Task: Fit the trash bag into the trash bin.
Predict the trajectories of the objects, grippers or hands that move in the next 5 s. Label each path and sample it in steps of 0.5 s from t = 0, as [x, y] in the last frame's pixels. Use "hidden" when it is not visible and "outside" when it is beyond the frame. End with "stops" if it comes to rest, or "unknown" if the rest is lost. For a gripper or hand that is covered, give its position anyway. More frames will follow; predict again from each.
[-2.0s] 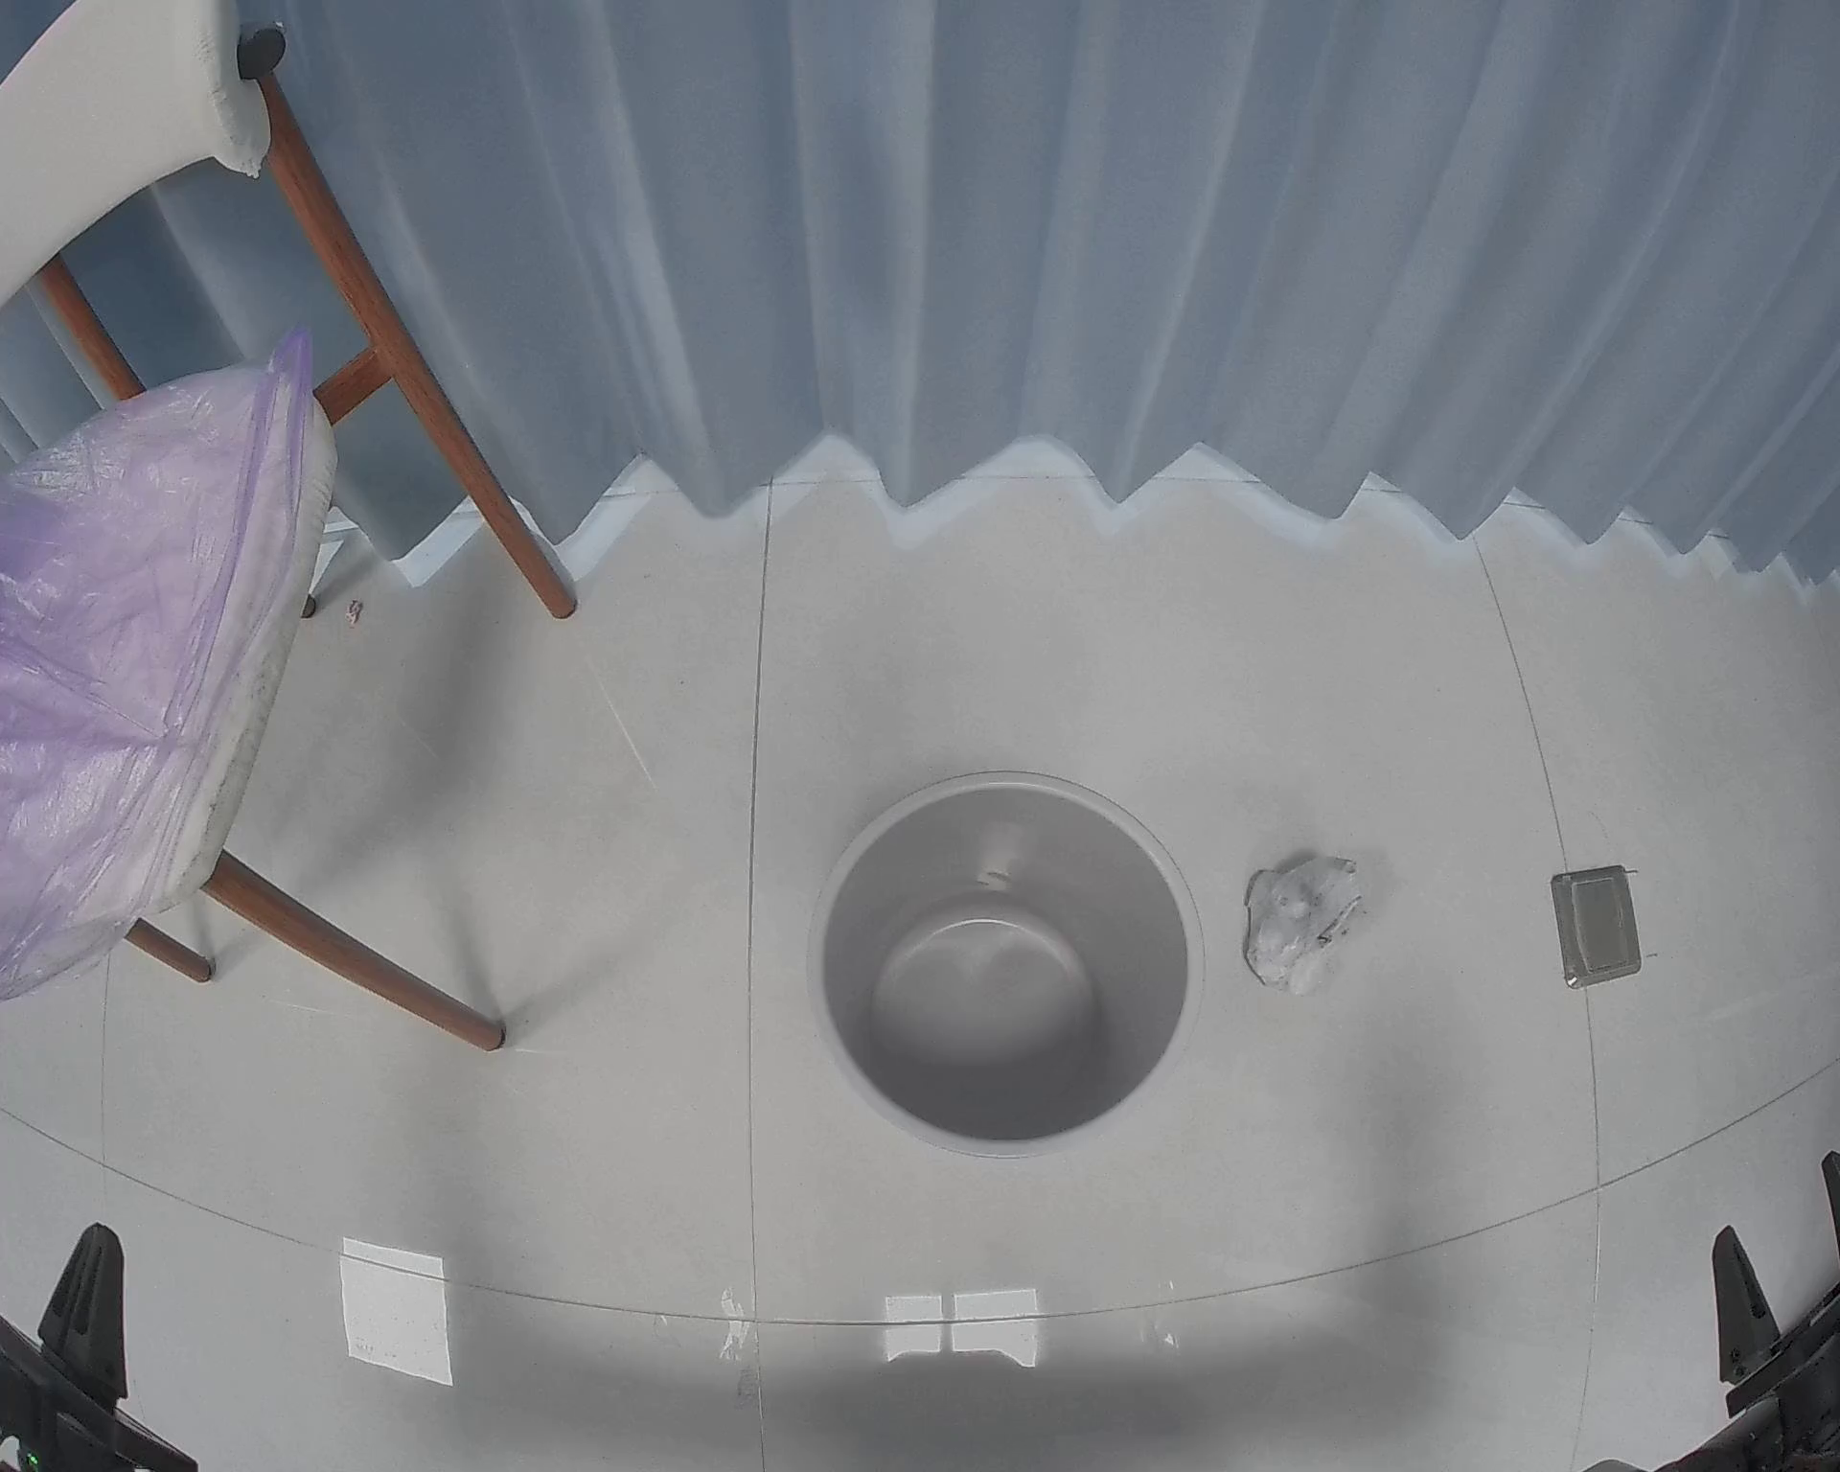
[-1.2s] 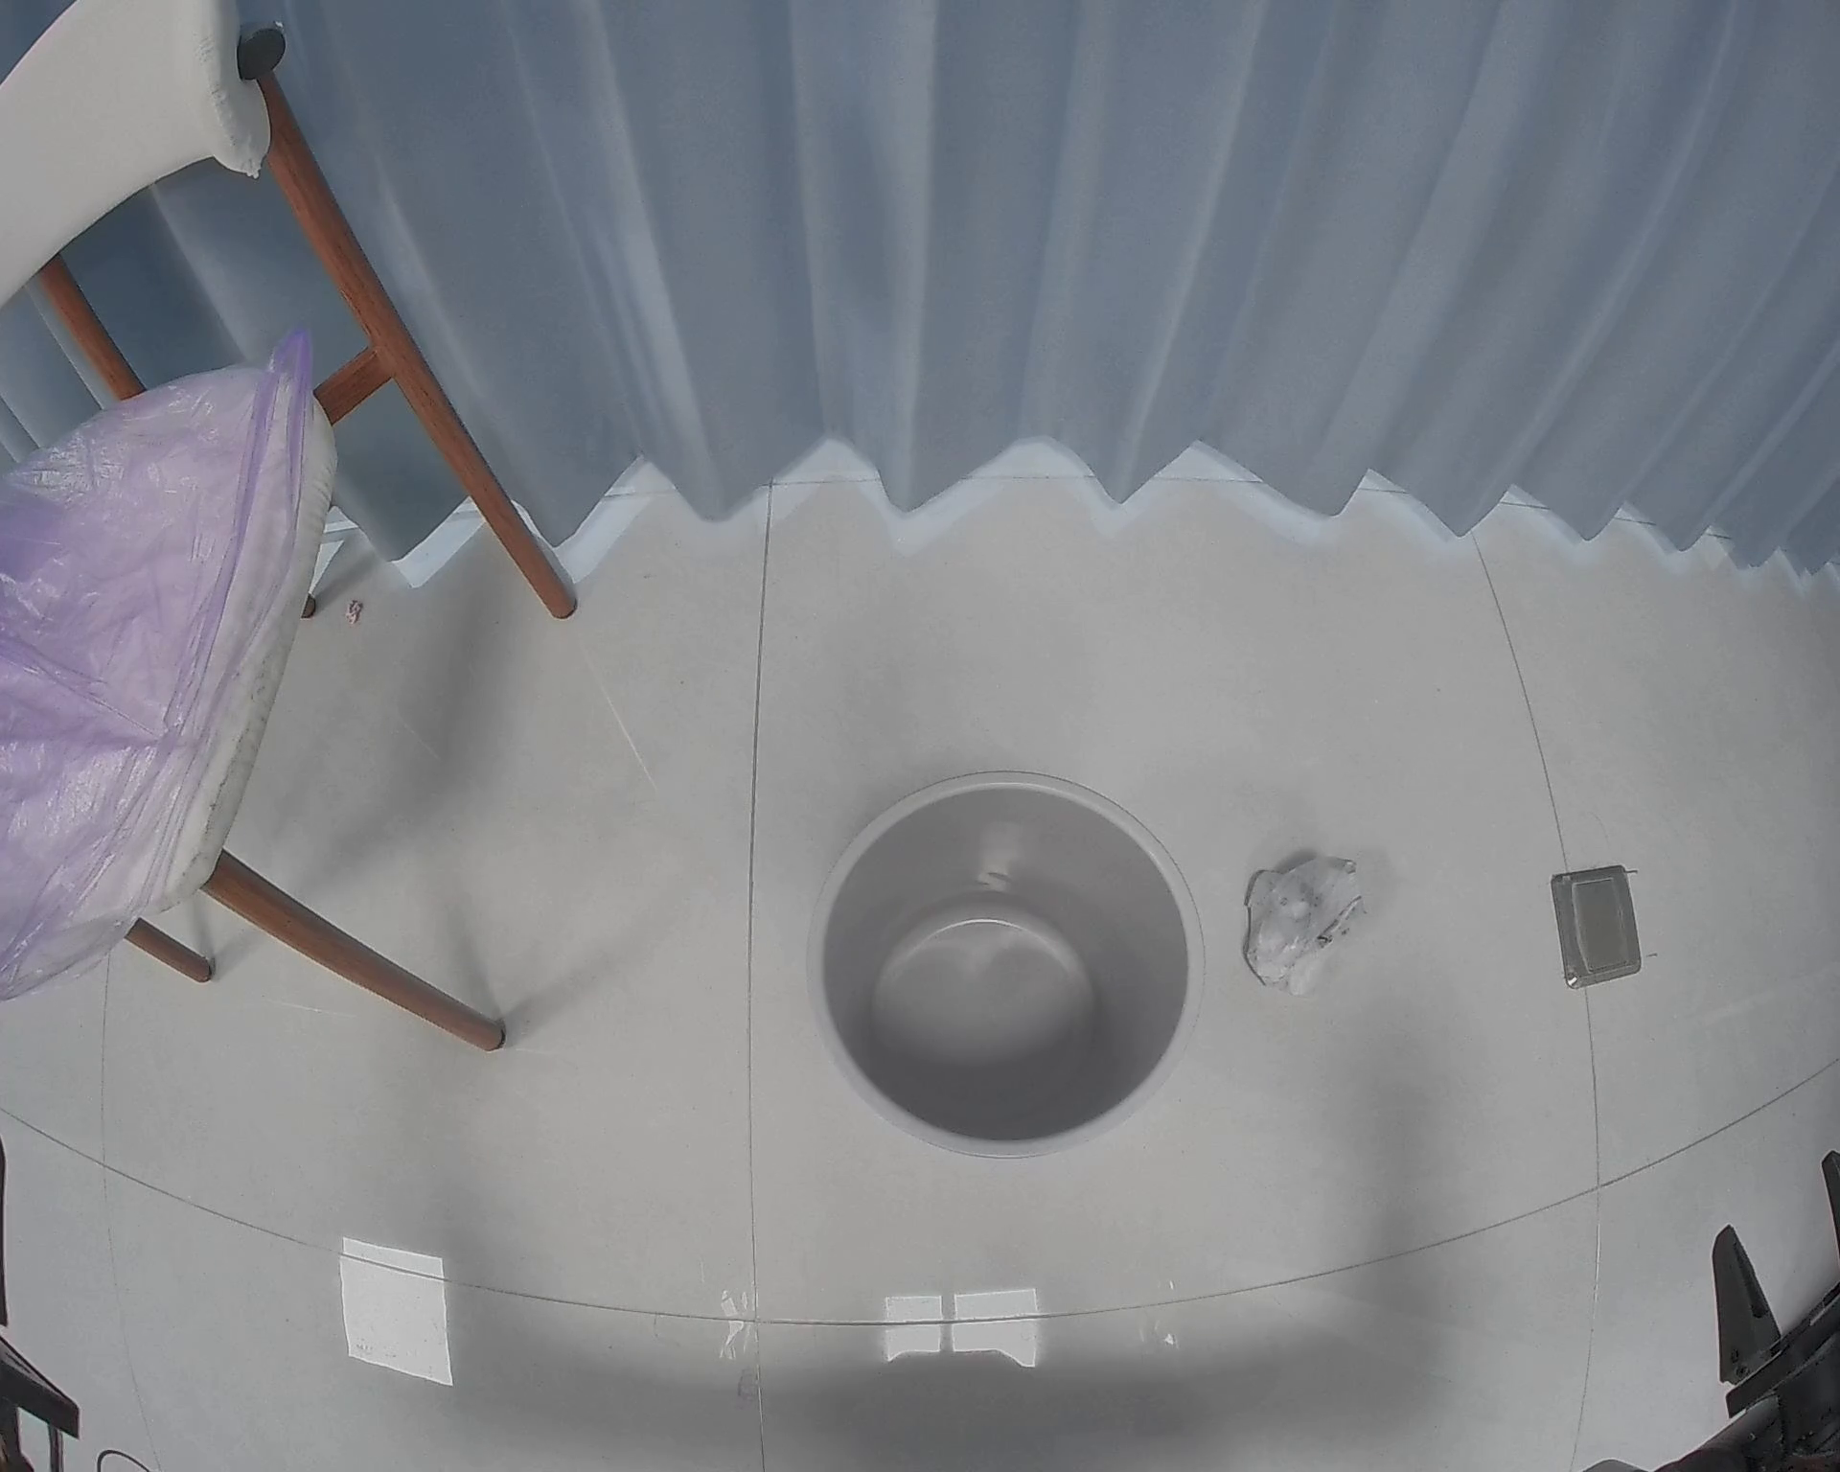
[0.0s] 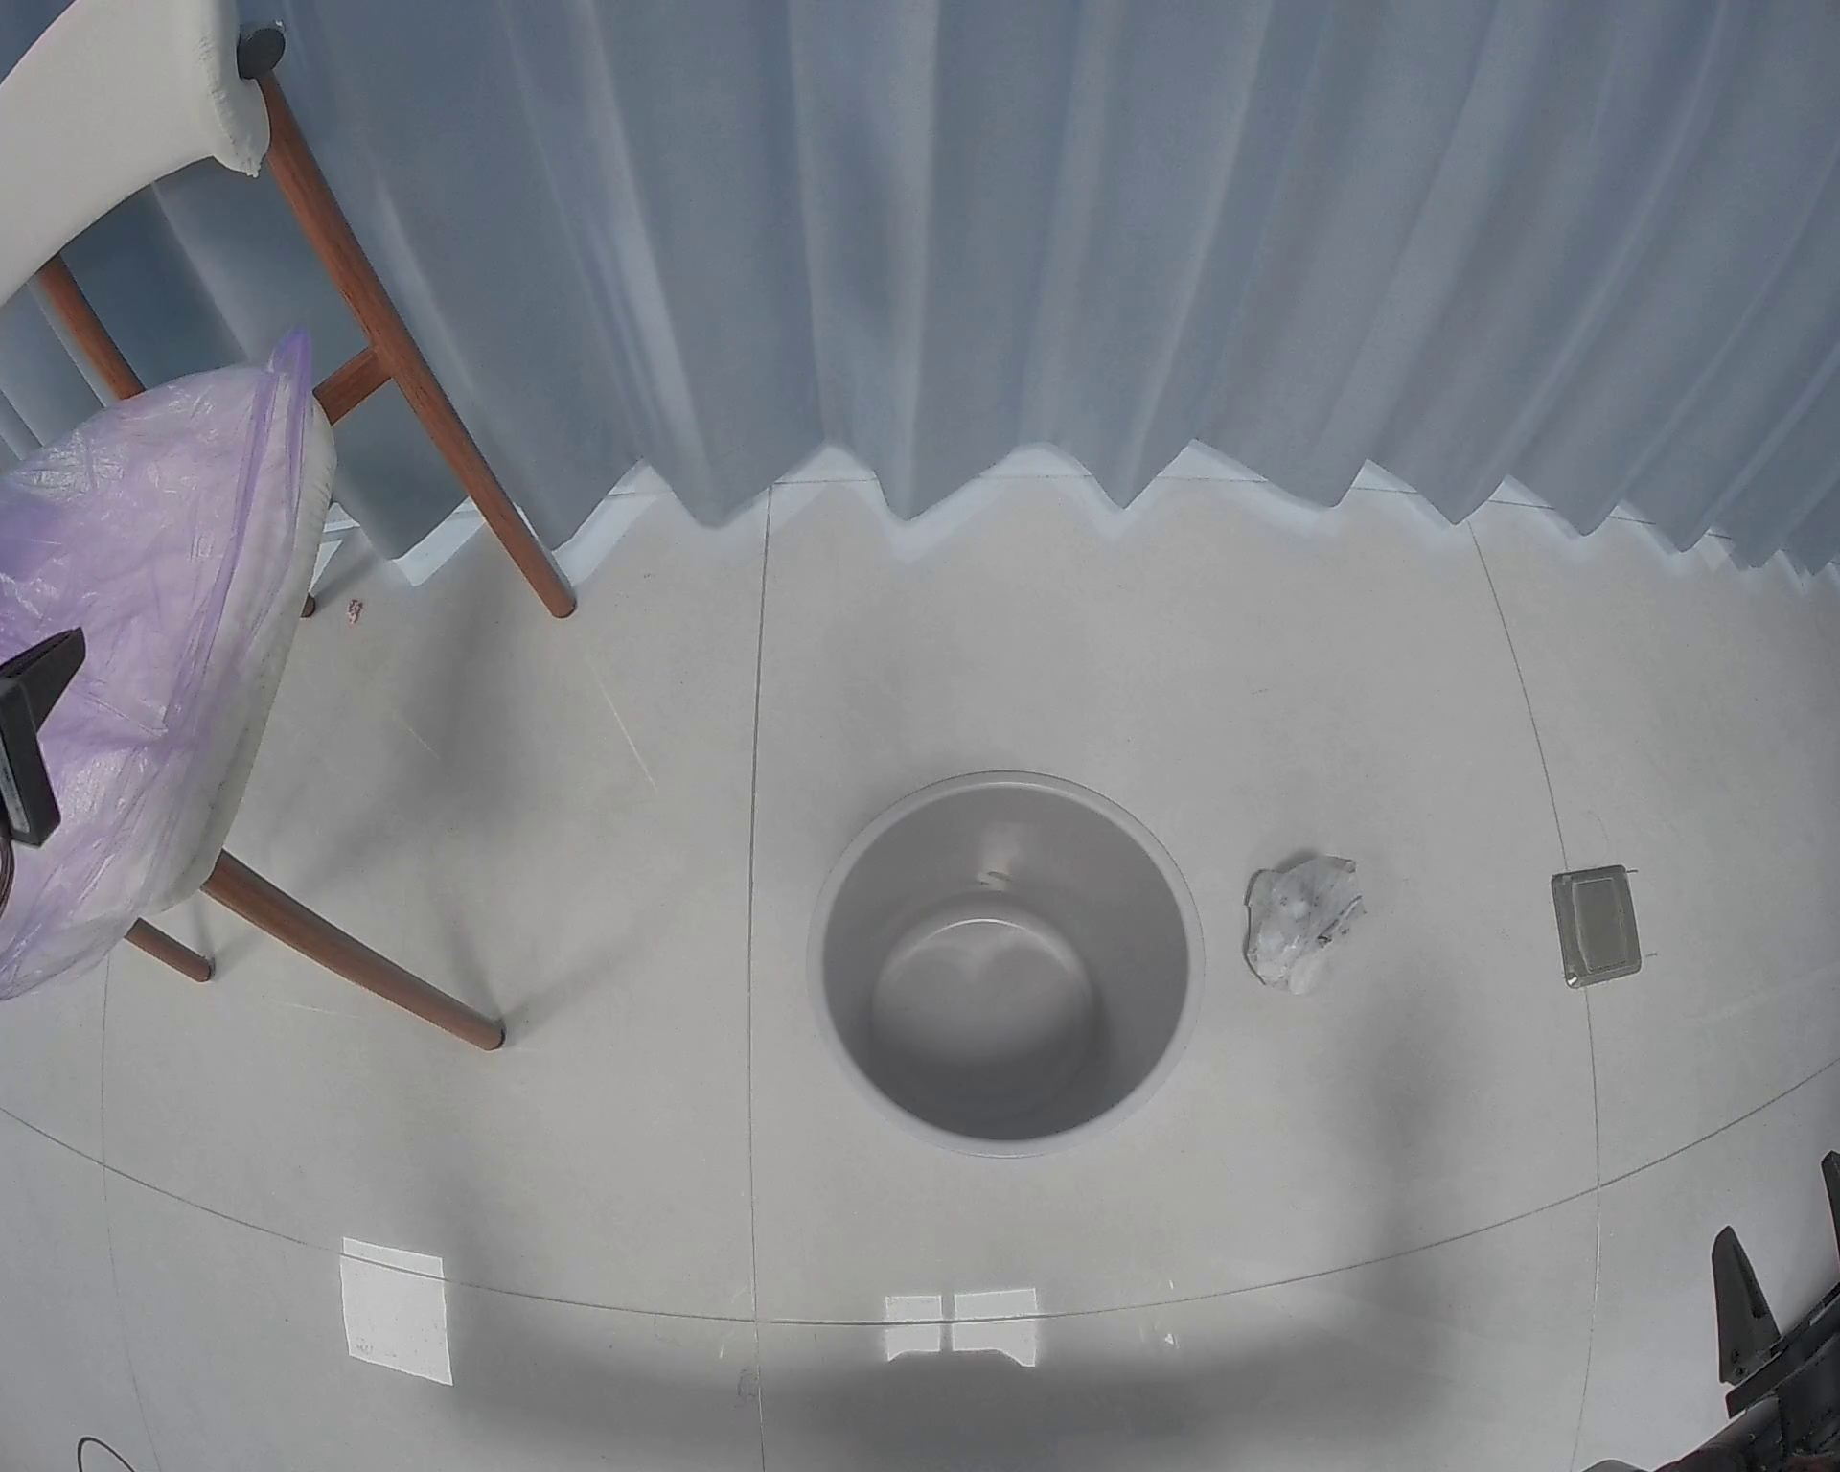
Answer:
purple plastic trash bag: [127, 655] [127, 655] [127, 655] [131, 658] [141, 664] [141, 678] [145, 688] [183, 678] [296, 664] [409, 650] [459, 653]
robot's left gripper: [46, 663] [111, 581] [151, 590] [204, 607] [241, 605] [215, 601] [222, 616] [221, 507] [305, 395] [378, 369] [307, 353]

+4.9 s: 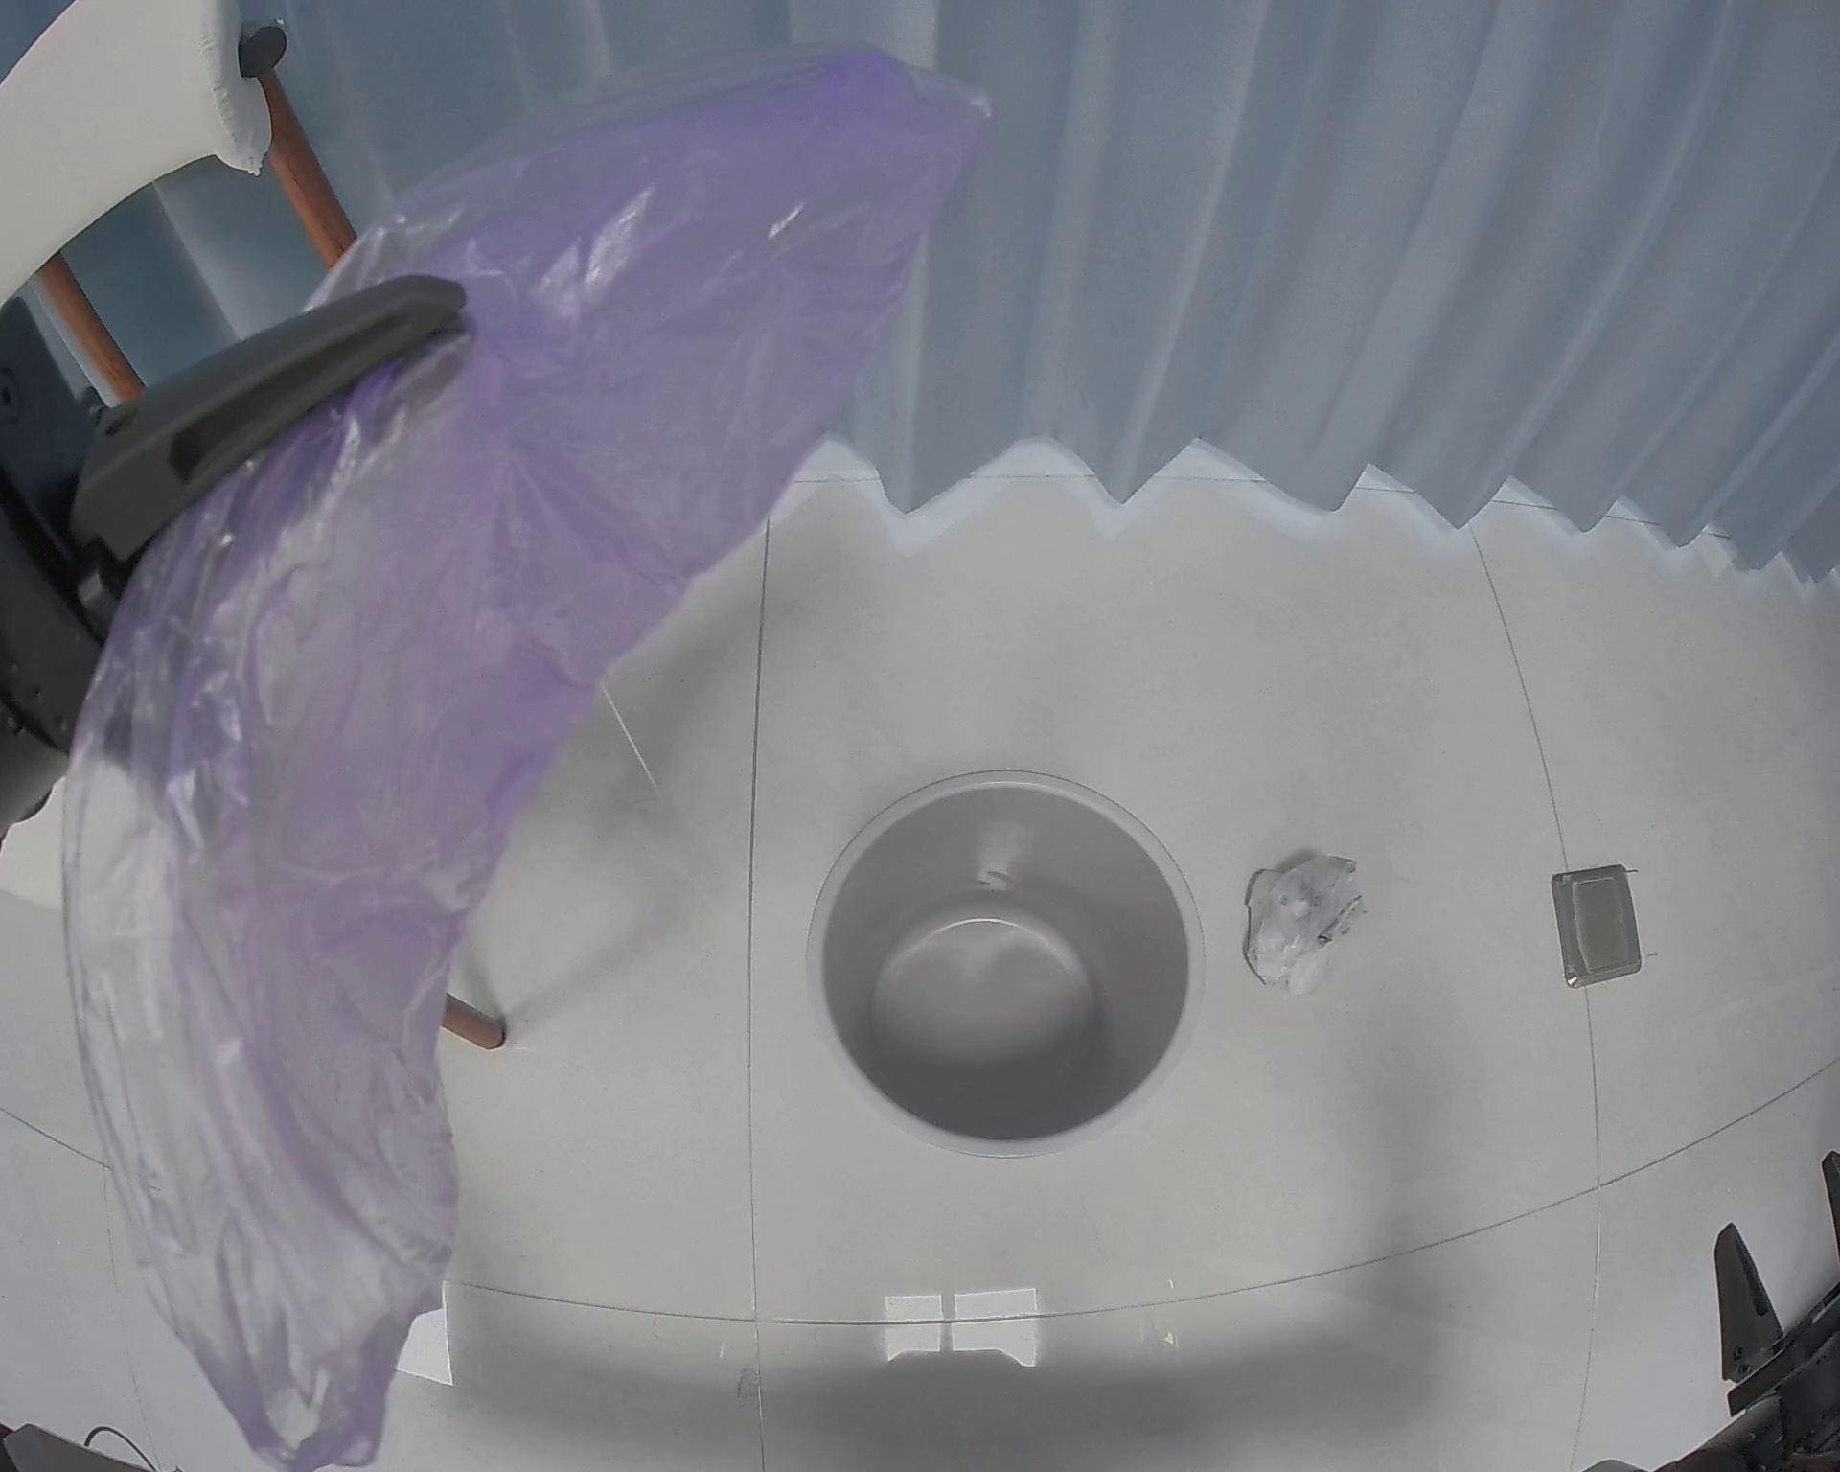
purple plastic trash bag: [437, 630] [546, 747] [661, 811] [759, 841] [827, 864] [879, 900] [921, 943] [931, 957] [900, 932] [879, 922] [877, 920]
robot's left gripper: [324, 361] [346, 434] [471, 453] [652, 568] [784, 668] [846, 700] [871, 734] [856, 804] [845, 812] [819, 840] [830, 853]
robot's right gripper: [1796, 1232] [1796, 1232] [1796, 1232] [1796, 1232] [1796, 1232] [1796, 1232] [1794, 1234] [1823, 1197] [1746, 1076] [1528, 918] [1357, 857]

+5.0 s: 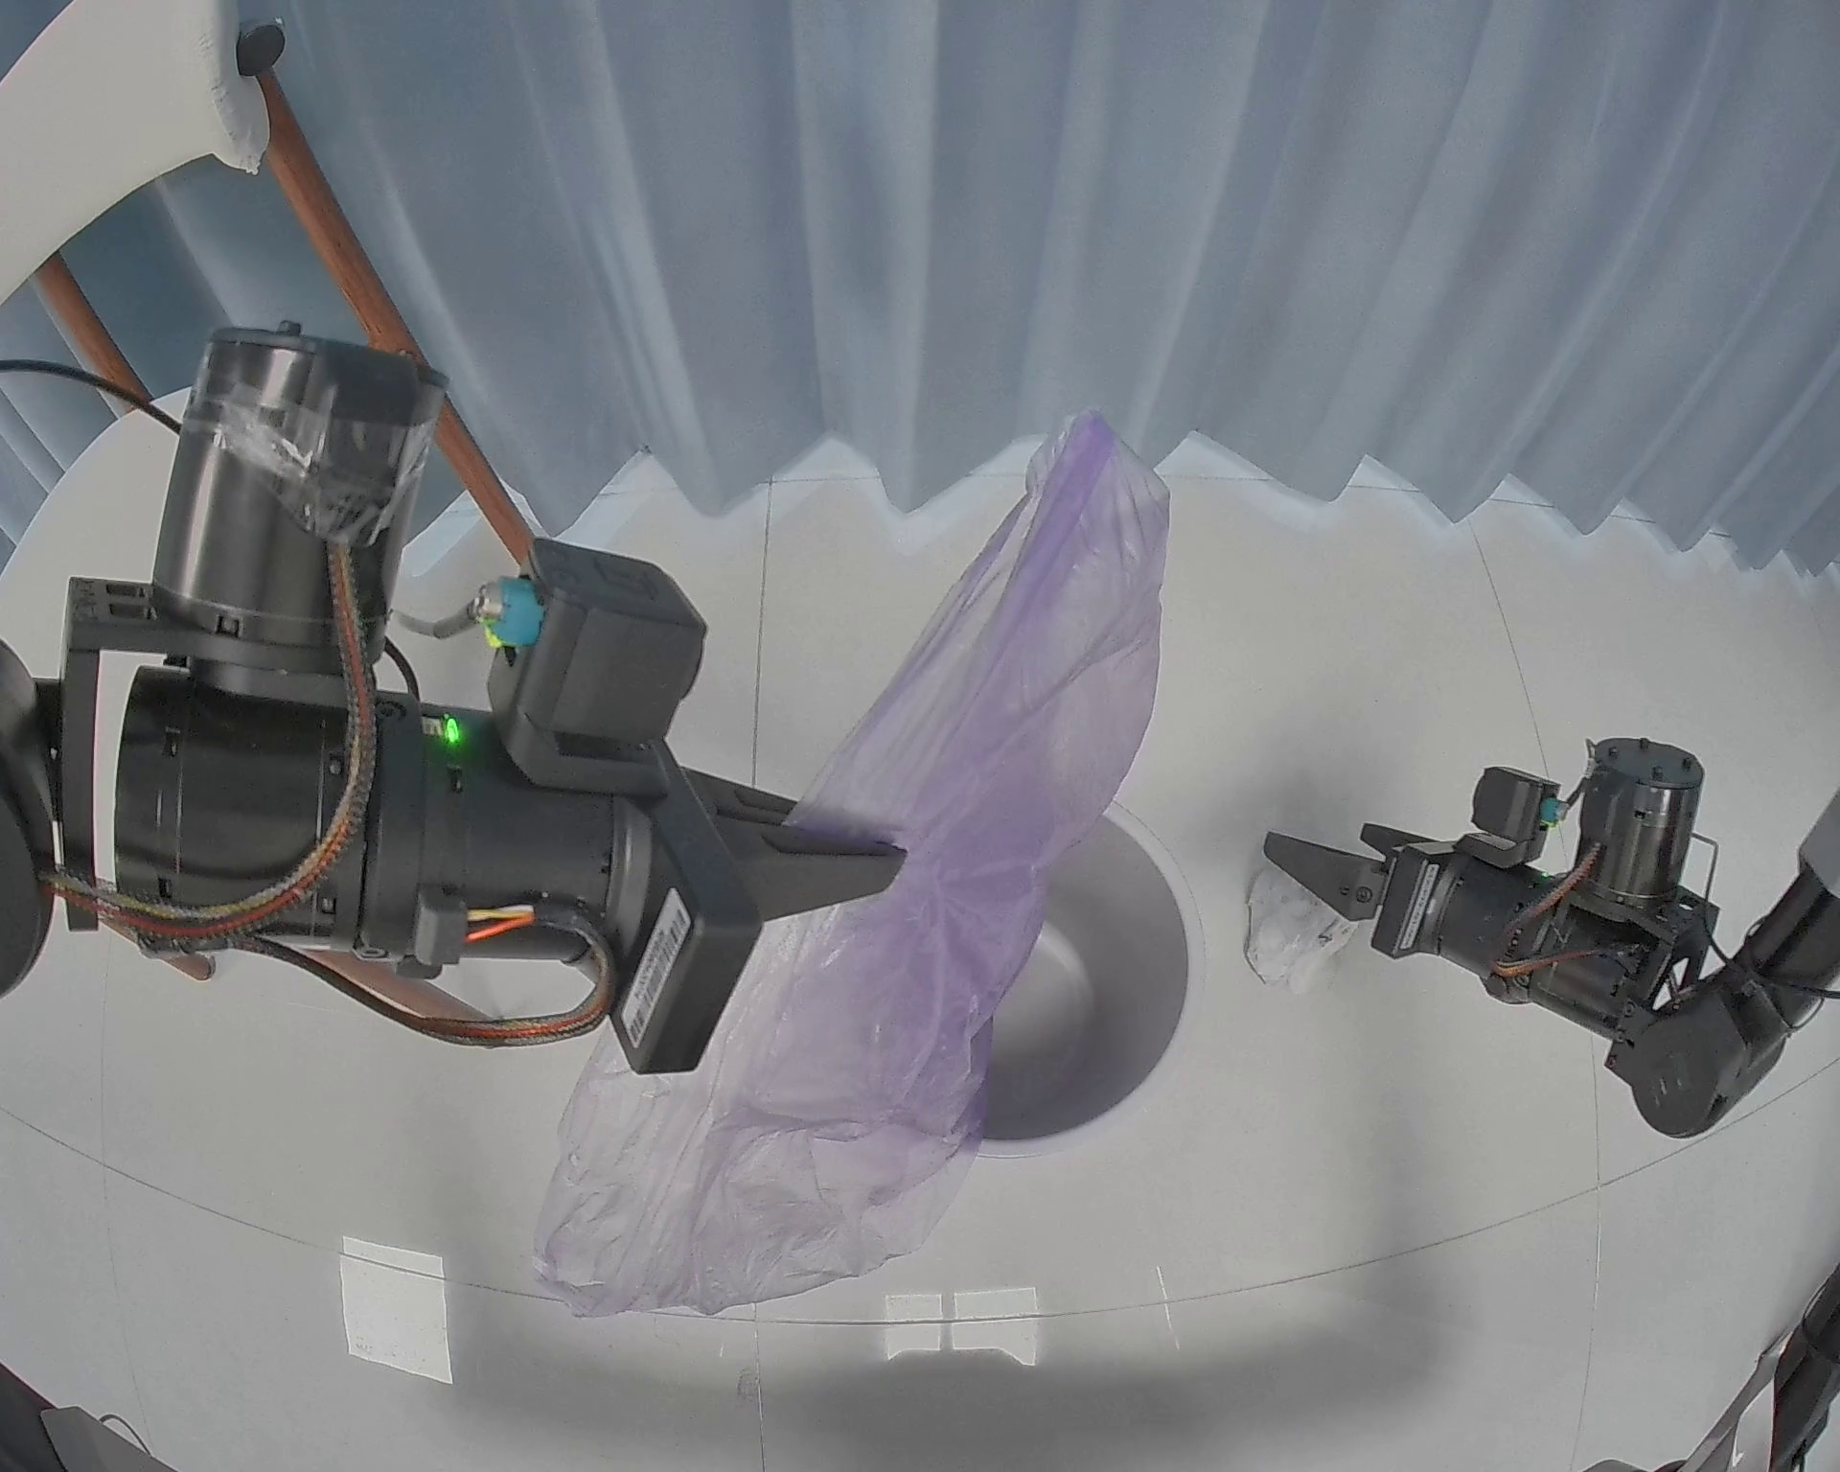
purple plastic trash bag: [877, 920] [883, 926] [883, 923] [903, 934] [957, 900] [983, 860] [980, 859] [976, 857] [984, 851] [1045, 810] [1049, 825]
robot's left gripper: [830, 853] [841, 861] [846, 865] [841, 854] [994, 716] [1063, 693] [1073, 689] [1050, 684] [1045, 687] [1023, 715] [975, 805]
robot's right gripper: [1357, 857] [1235, 761] [1131, 728] [1092, 887] [1139, 928] [1350, 923] [1177, 1152] [844, 1238] [621, 1199] [847, 987] [937, 952]

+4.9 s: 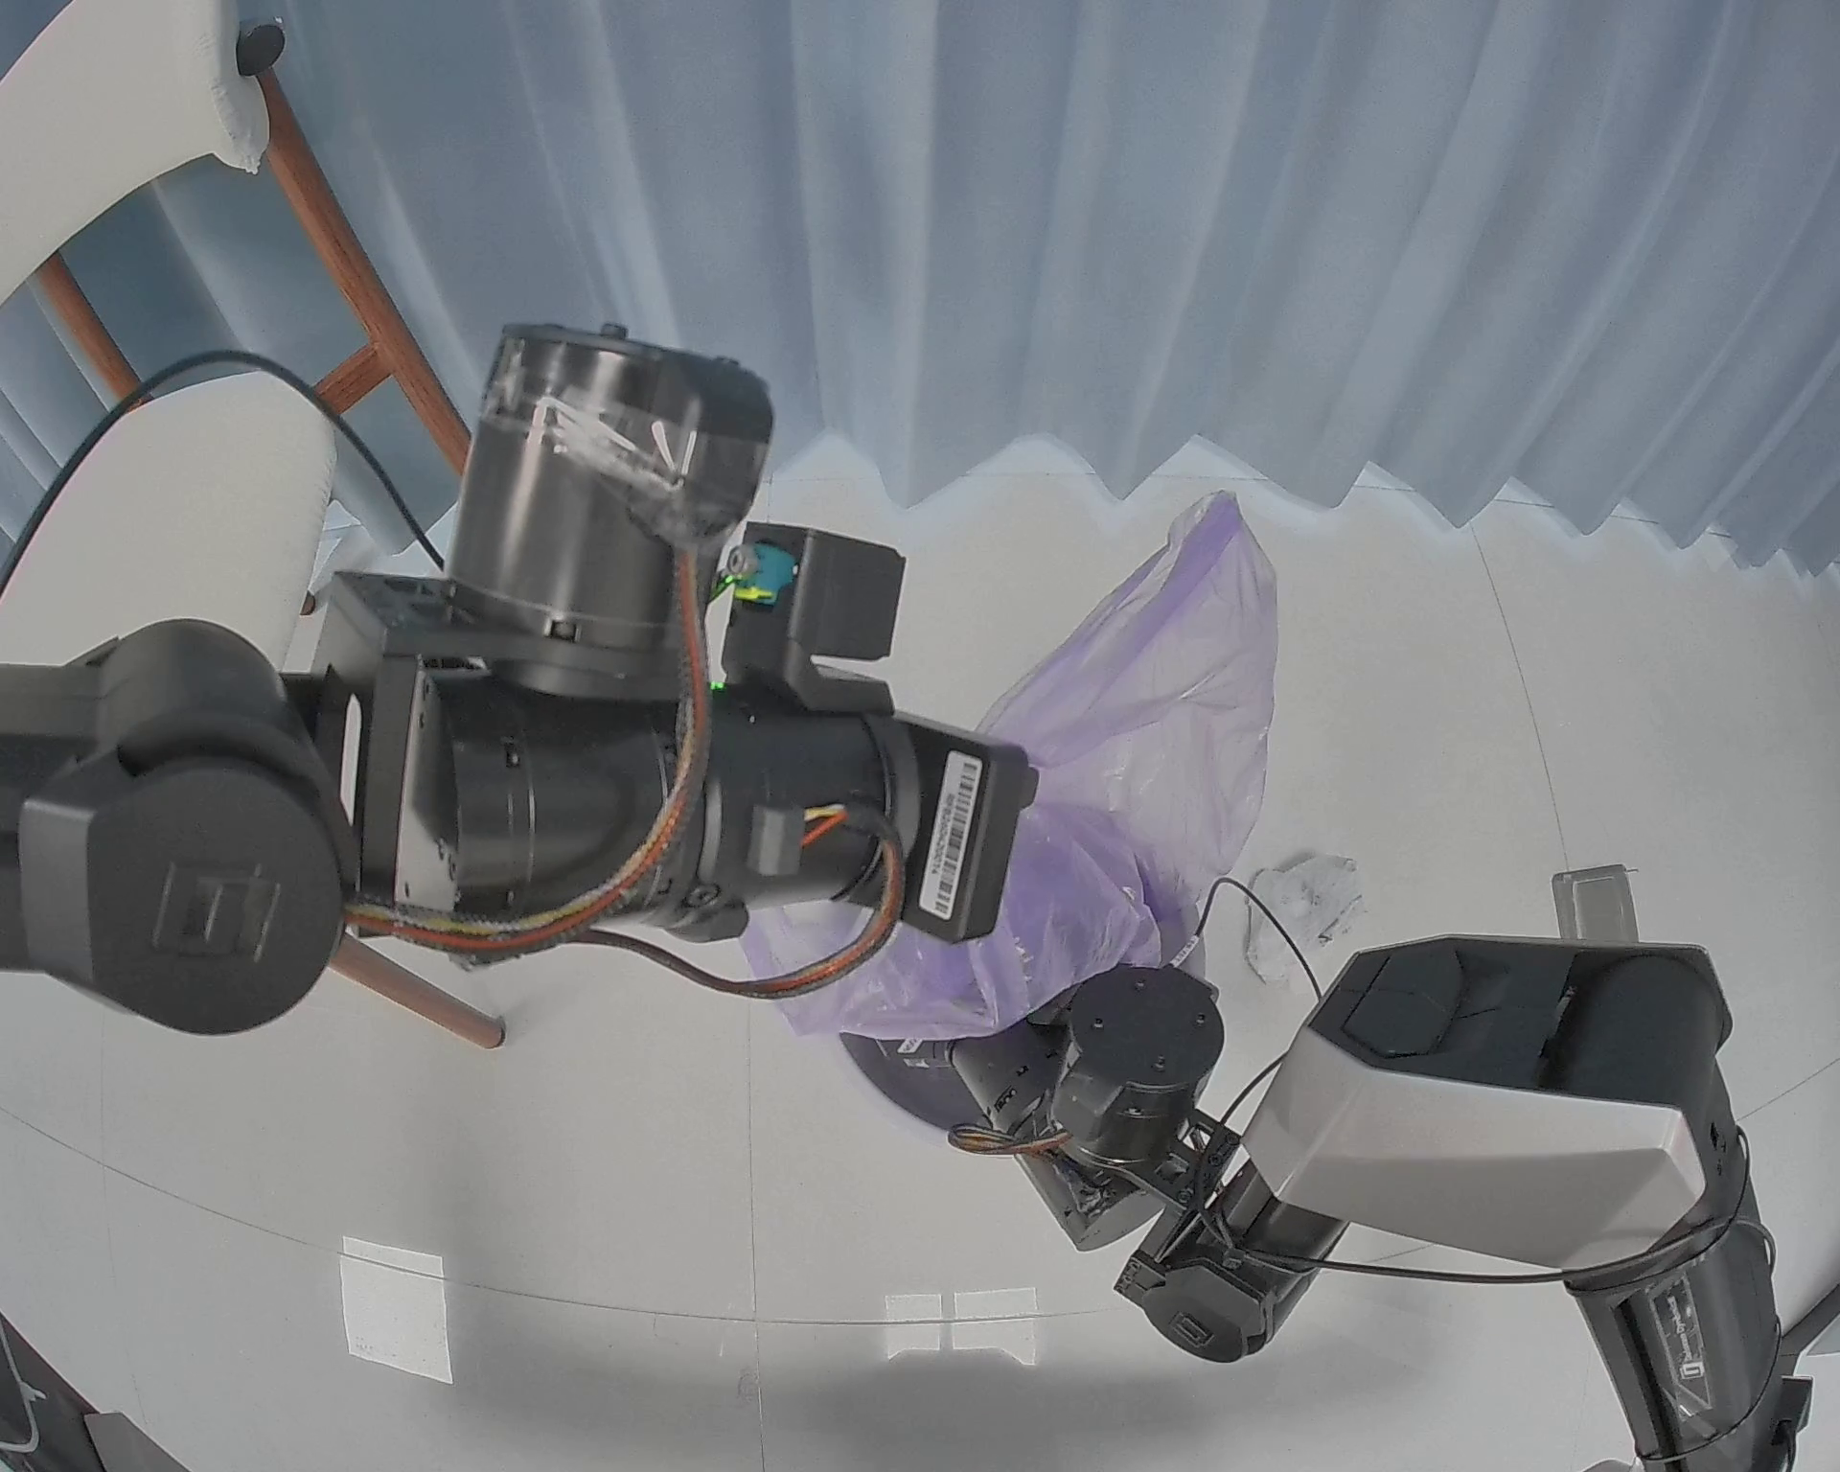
purple plastic trash bag: [1055, 814] [1024, 871] [1009, 903] [1025, 929] [1046, 943] [1049, 943] [1046, 940] [1051, 955] [1045, 957] [1032, 965] [1017, 982]
robot's left gripper: [985, 780] [925, 818] [892, 874] [942, 962] [956, 992] [960, 1013] [959, 1006] [946, 994] [940, 1022] [944, 1031] [909, 1042]
robot's right gripper: [934, 929] [888, 1151] [1156, 1210] [1406, 973] [1321, 956] [1237, 915] [1241, 875] [1276, 965] [1255, 896] [1253, 938] [1233, 900]

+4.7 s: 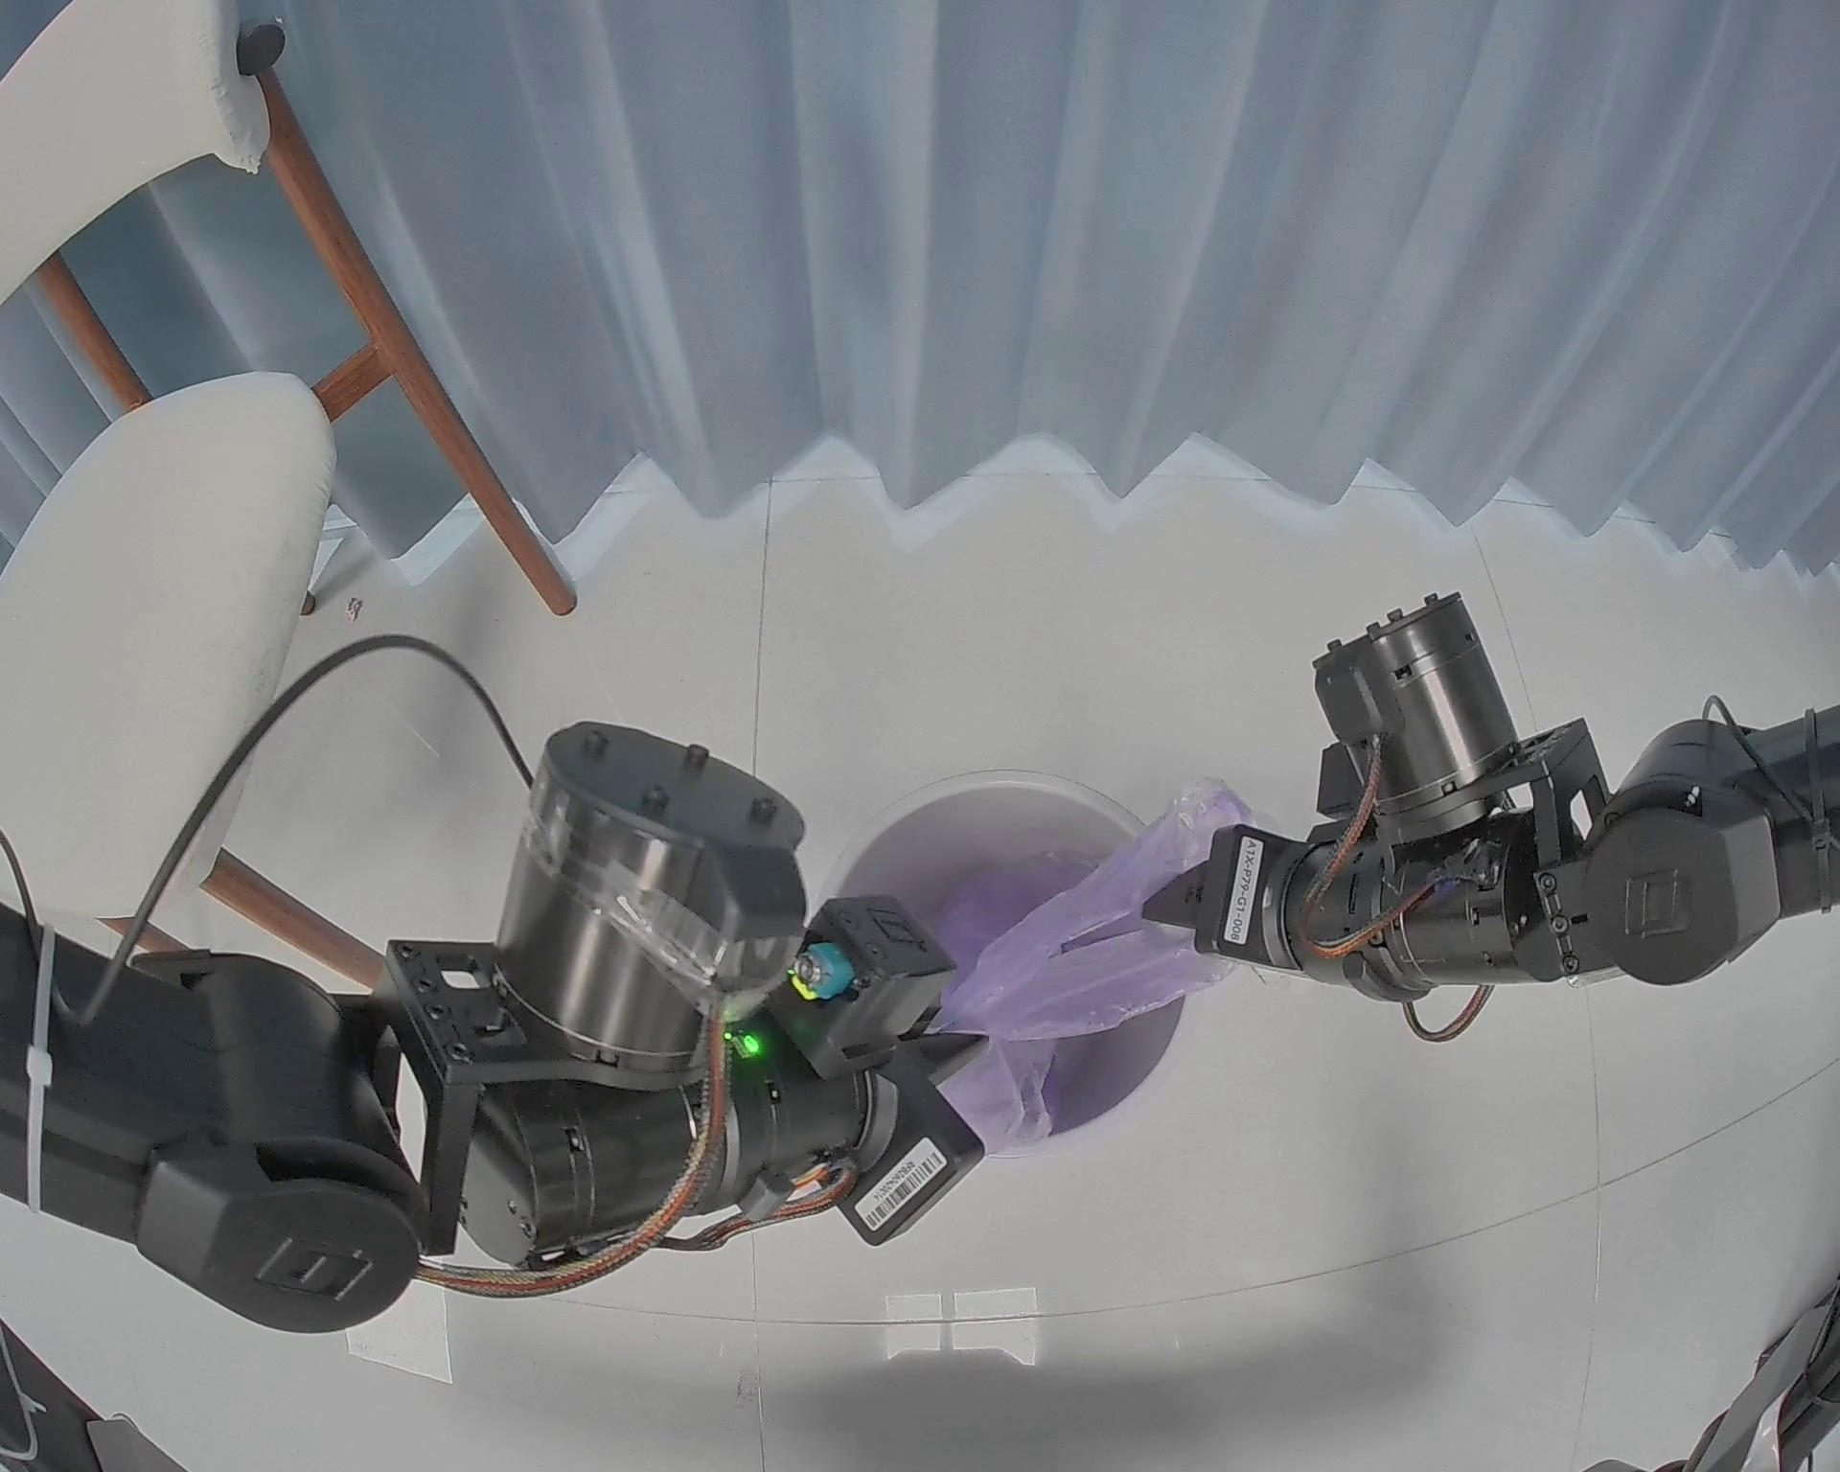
purple plastic trash bag: [1026, 969] [1011, 990] [995, 1012] [984, 1020] [980, 1021] [980, 1018] [989, 1011] [988, 979] [987, 945] [989, 918] [1002, 914]
robot's left gripper: [941, 1040] [892, 1050] [736, 986] [664, 1172] [675, 1092] [742, 1065] [765, 1067] [779, 1040] [824, 962] [899, 949] [910, 957]
robot's right gripper: [1238, 923] [1235, 894] [1254, 914] [1268, 916] [1259, 907] [1260, 896] [1260, 891] [1269, 862] [1218, 762] [1114, 717] [1145, 753]

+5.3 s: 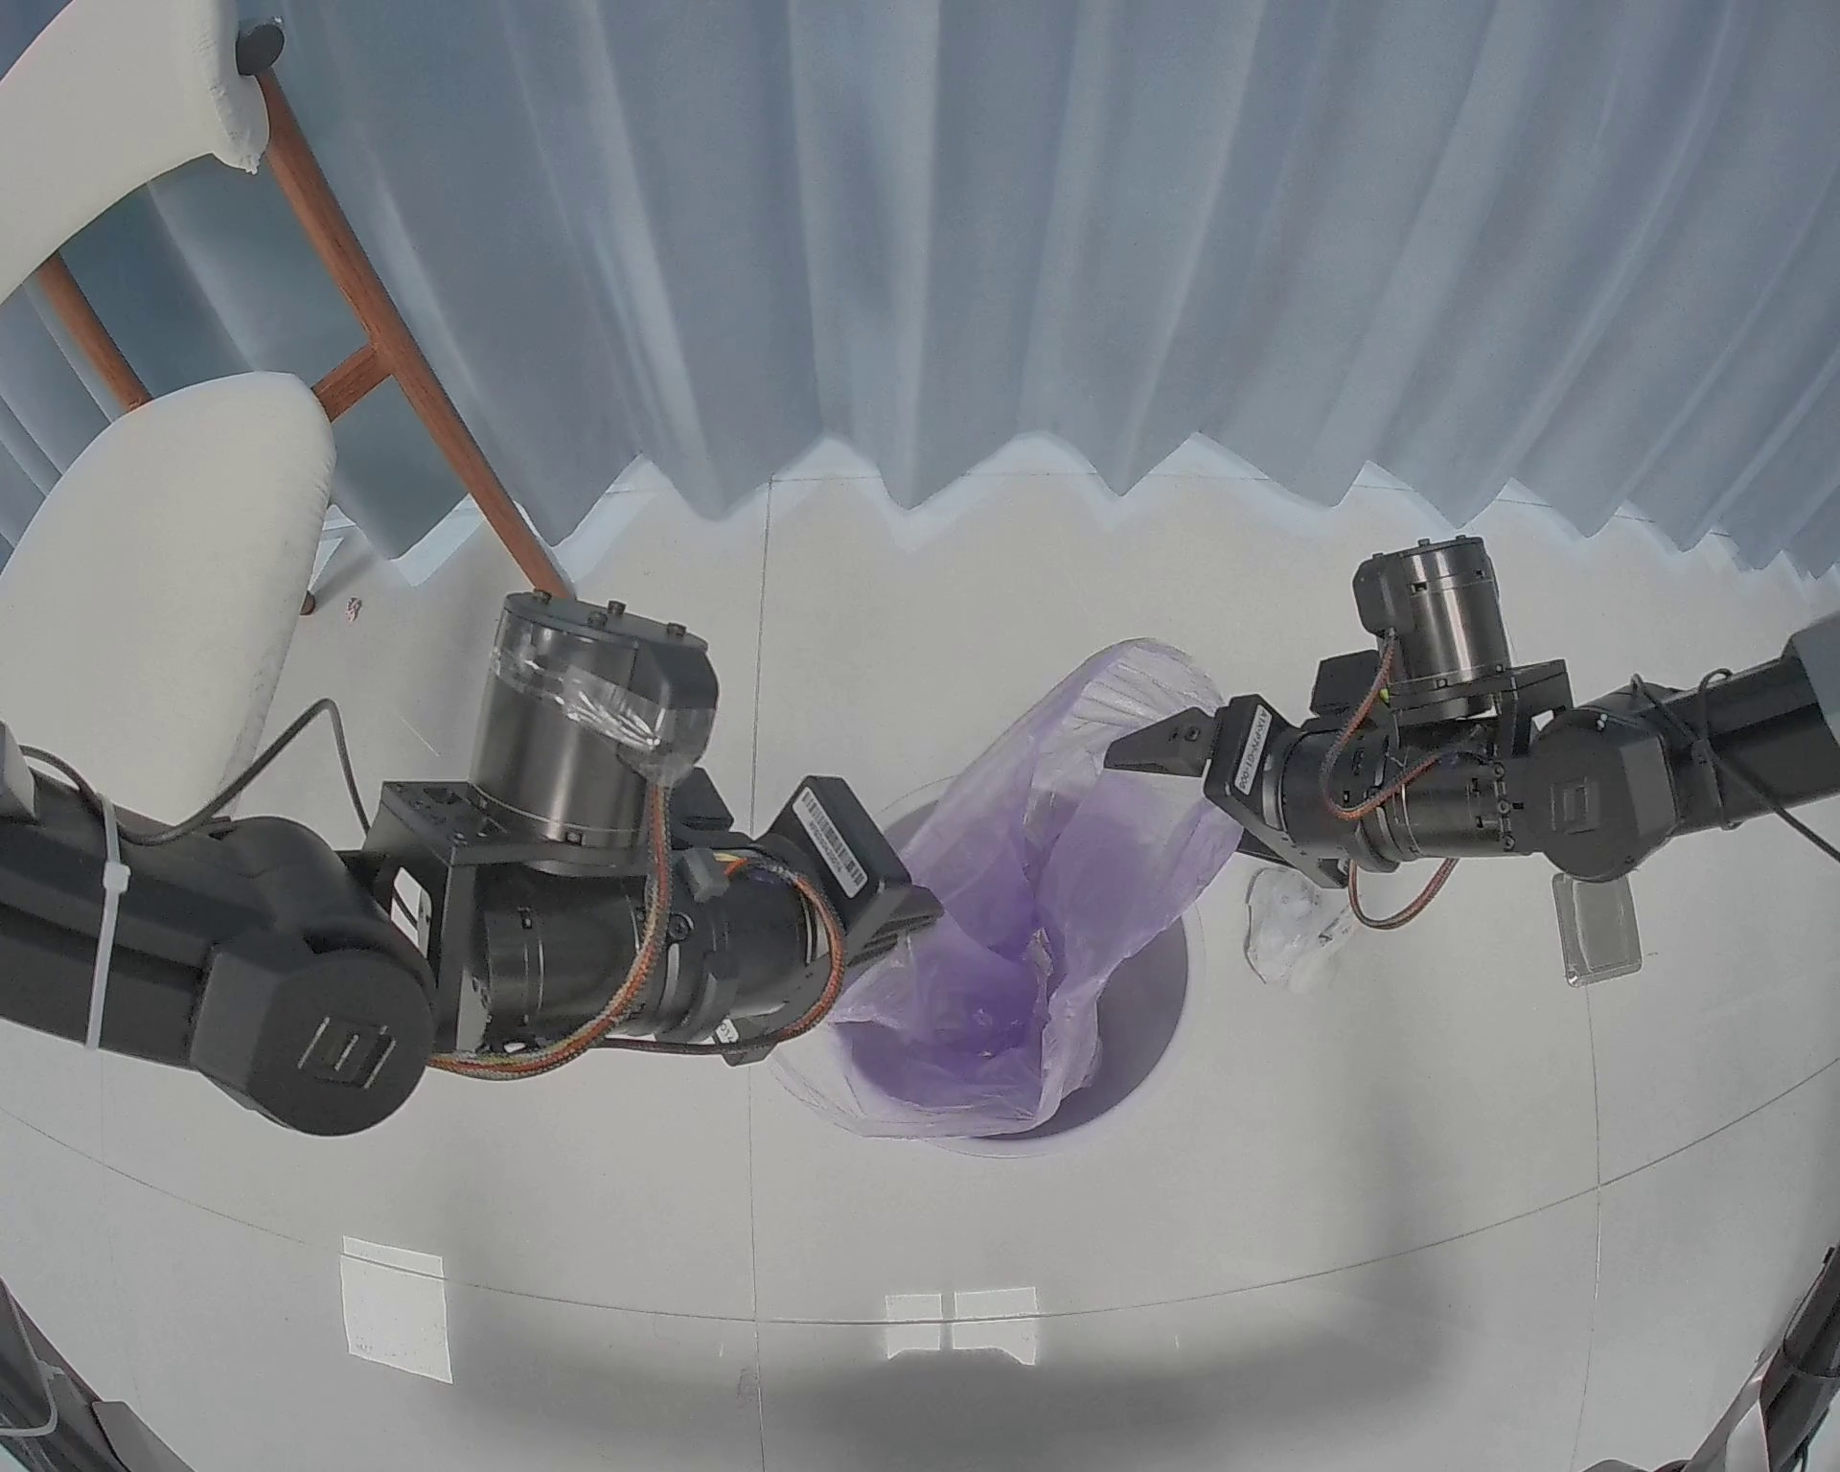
purple plastic trash bag: [1009, 906] [1002, 896] [1001, 898] [1013, 883] [1024, 846] [1026, 839] [1023, 878] [1022, 913] stops
robot's left gripper: [899, 915] [871, 865] [877, 873] [851, 892] [781, 742] [781, 762] [734, 836] [725, 920] [701, 960] [600, 944] [643, 804]
robot's right gripper: [1204, 804] [1244, 877] [1130, 945] [1196, 949] [1266, 780] [1266, 767] [1290, 836] [1291, 883] [1305, 940] [1359, 912] [1339, 843]

